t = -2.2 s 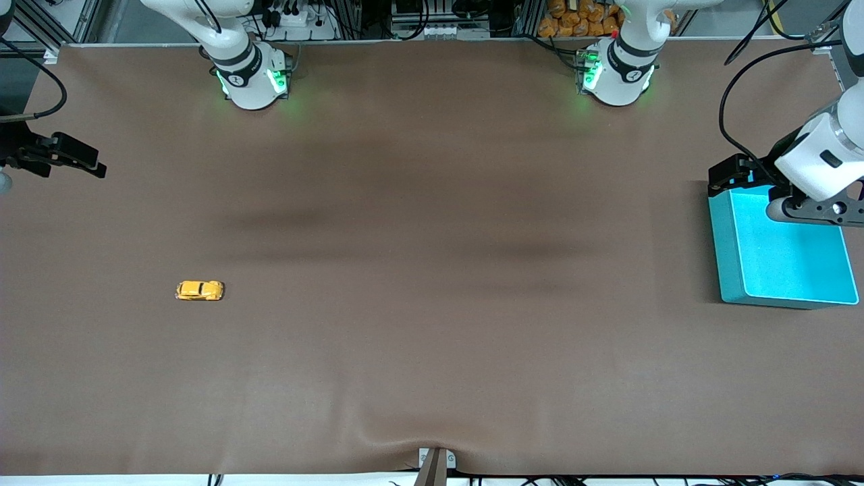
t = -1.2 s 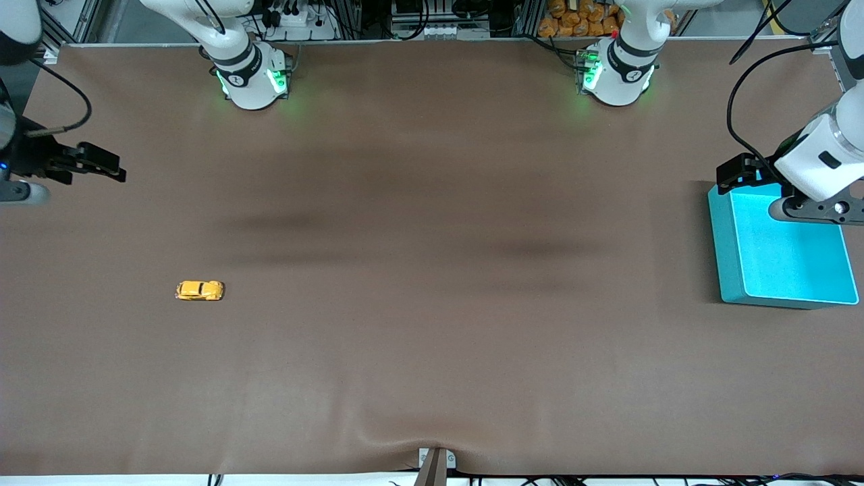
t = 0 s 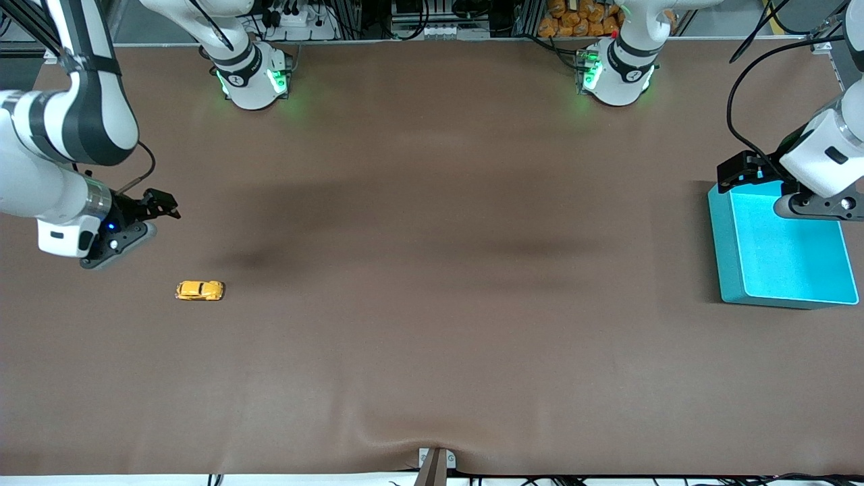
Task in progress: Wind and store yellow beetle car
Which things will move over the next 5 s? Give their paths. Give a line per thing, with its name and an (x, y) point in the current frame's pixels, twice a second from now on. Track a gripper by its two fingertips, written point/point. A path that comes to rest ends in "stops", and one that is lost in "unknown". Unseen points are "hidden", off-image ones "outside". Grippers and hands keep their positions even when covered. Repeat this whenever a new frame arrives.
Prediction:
yellow beetle toy car: (200, 290) (200, 290) (200, 290) (200, 290) (200, 290) (199, 291) (193, 291) (176, 289) (157, 288) (143, 286) (163, 288)
robot's right gripper: (140, 239)/(176, 215) (155, 271)/(182, 239) (175, 299)/(190, 264) (187, 304)/(198, 270) (189, 305)/(199, 271) (191, 298)/(196, 282) (187, 298)/(192, 282) (170, 296)/(175, 280) (149, 295)/(153, 279) (135, 295)/(140, 278) (135, 300)/(145, 268)

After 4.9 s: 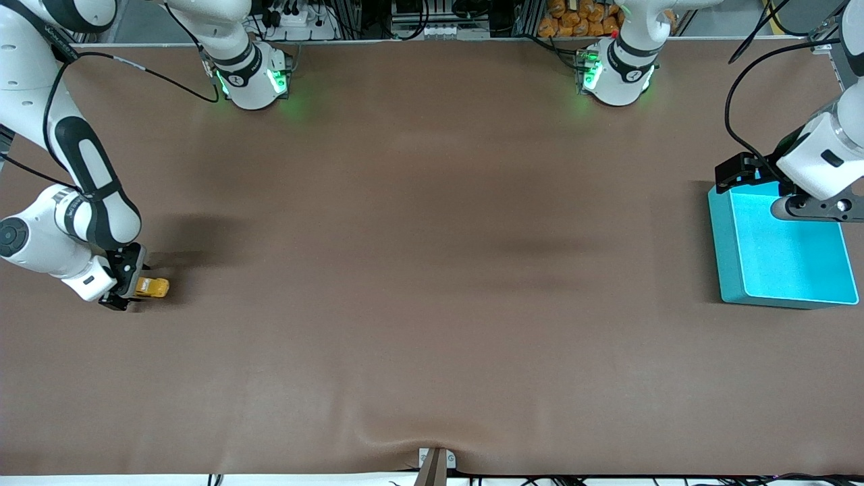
yellow beetle toy car: (146, 286) (241, 293) (397, 301) (549, 298) (660, 293) (693, 290) stops
robot's left gripper: (721, 189)/(777, 191) (721, 189)/(777, 191) (720, 189)/(776, 191) (721, 190)/(777, 192) (720, 195)/(773, 194) (693, 236)/(735, 217) (688, 268)/(710, 234) (697, 284)/(701, 247) (702, 295)/(699, 259) (705, 302)/(700, 267) (704, 304)/(699, 272)
robot's right gripper: (137, 299)/(145, 269) (135, 301)/(145, 268) (129, 306)/(139, 273) (131, 307)/(142, 272) (134, 305)/(149, 268) (126, 297)/(148, 259) (115, 281)/(145, 245) (116, 258)/(154, 226) (119, 236)/(162, 210) (106, 197)/(155, 183) (70, 160)/(123, 158)

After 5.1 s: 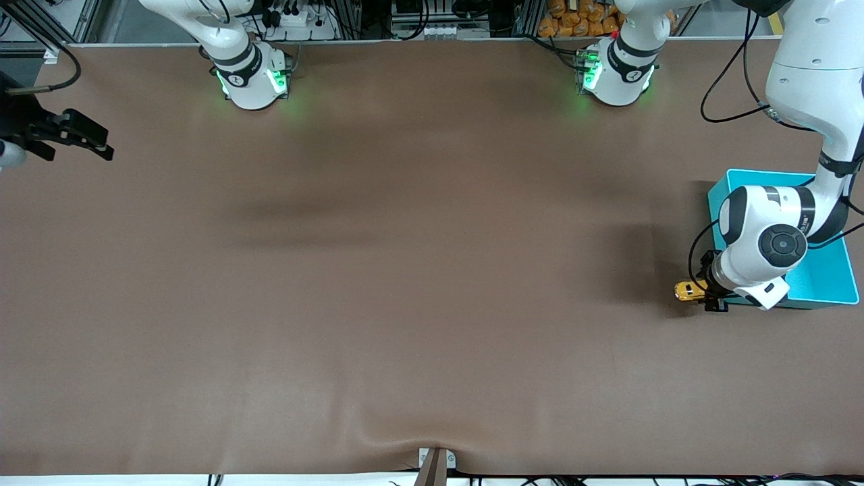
yellow beetle toy car: (698, 290) (698, 290) (697, 287) (725, 274) (786, 245) (792, 233) (778, 242) (769, 246) (764, 247) stops
robot's left gripper: (703, 302)/(700, 275) (704, 300)/(703, 283) (692, 307)/(692, 289) (718, 280)/(730, 265) (787, 249)/(808, 241) (780, 239)/(800, 233) (772, 247)/(791, 243) (763, 250)/(781, 246) (755, 252)/(776, 247) (751, 253)/(787, 245) (769, 255)/(809, 247)
robot's right gripper: (57, 156)/(111, 155) (54, 160)/(108, 162) (51, 173)/(105, 175) (39, 175)/(93, 178) (33, 171)/(88, 172) (34, 169)/(89, 168) (36, 167)/(88, 165) (40, 166)/(92, 164) (58, 166)/(110, 164) stops

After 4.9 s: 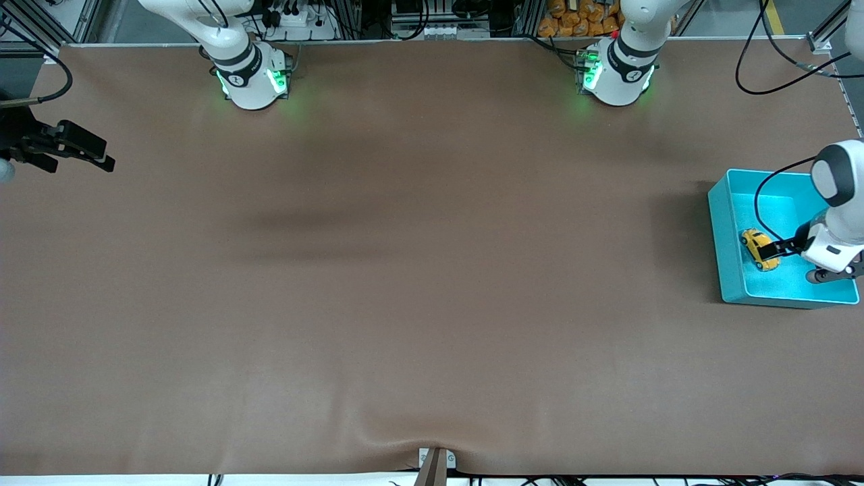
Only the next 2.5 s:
robot's left gripper: (763, 257)/(802, 249) (783, 244)/(830, 235) (769, 201)/(825, 195) (736, 192)/(795, 192) (718, 183)/(775, 185) (712, 169)/(768, 172)

